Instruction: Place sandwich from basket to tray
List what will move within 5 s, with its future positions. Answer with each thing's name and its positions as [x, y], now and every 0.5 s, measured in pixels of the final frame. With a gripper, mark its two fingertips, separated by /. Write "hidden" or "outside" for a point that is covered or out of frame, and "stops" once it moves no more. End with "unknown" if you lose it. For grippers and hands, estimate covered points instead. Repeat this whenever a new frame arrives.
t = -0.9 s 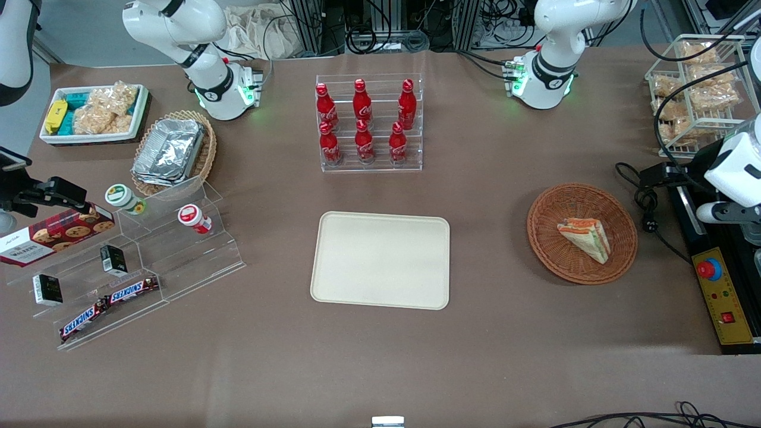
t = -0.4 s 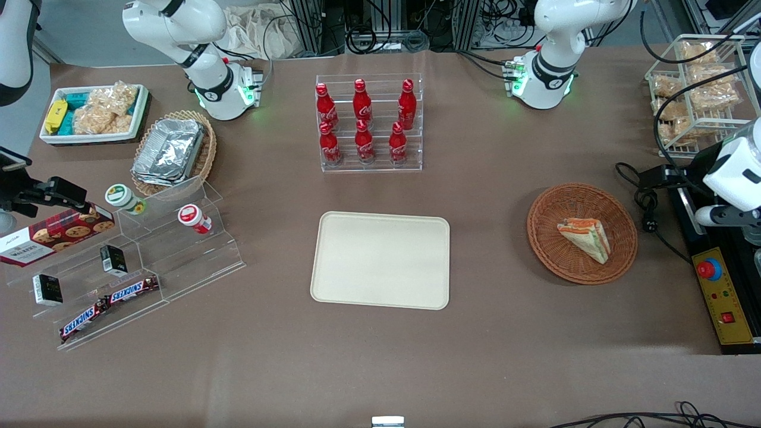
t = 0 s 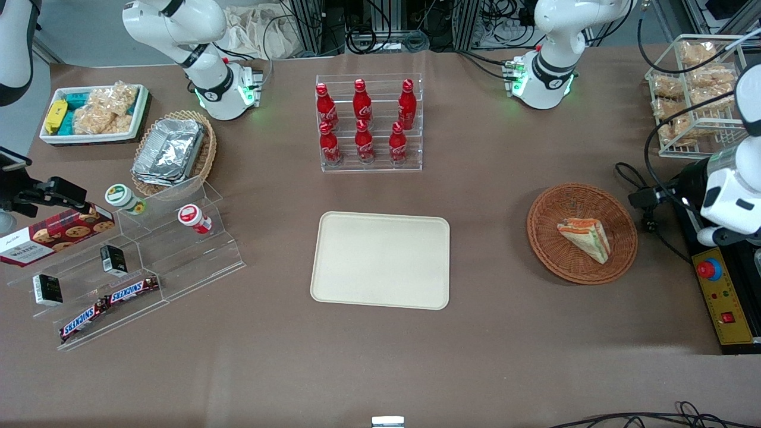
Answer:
wrapped triangular sandwich: [586, 238] [586, 238] [586, 238] [586, 238] [585, 234] [583, 235] [582, 235] [578, 240] [575, 244] [528, 247] [483, 247]
gripper: [634, 208]/[674, 194] [624, 245]/[651, 220] [607, 268]/[622, 240] [595, 266]/[609, 239] [597, 258]/[614, 231] [595, 250]/[611, 223] [589, 248]/[597, 232] [606, 251]/[610, 242] [610, 252]/[615, 246] [526, 244]/[534, 241] [450, 255]/[457, 254]

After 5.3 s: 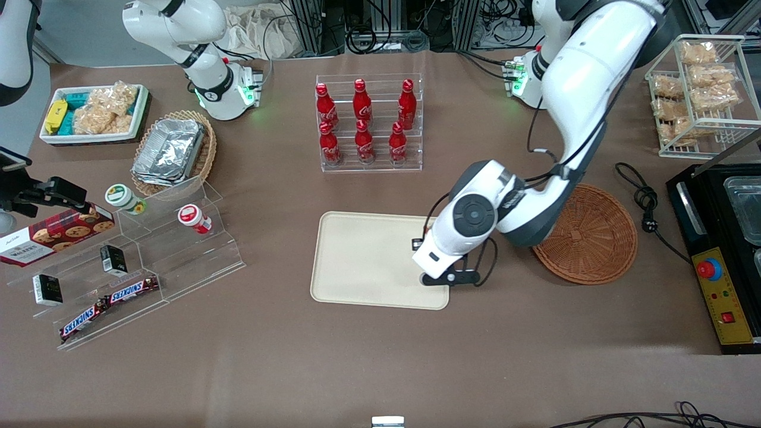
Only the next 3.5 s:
gripper: [429, 255]/[436, 254] [424, 257]/[430, 256] [416, 265]/[436, 261] [412, 267]/[444, 261] [439, 268]/[475, 258] [501, 259]/[539, 242] [537, 238]/[577, 224] [579, 206]/[624, 198]

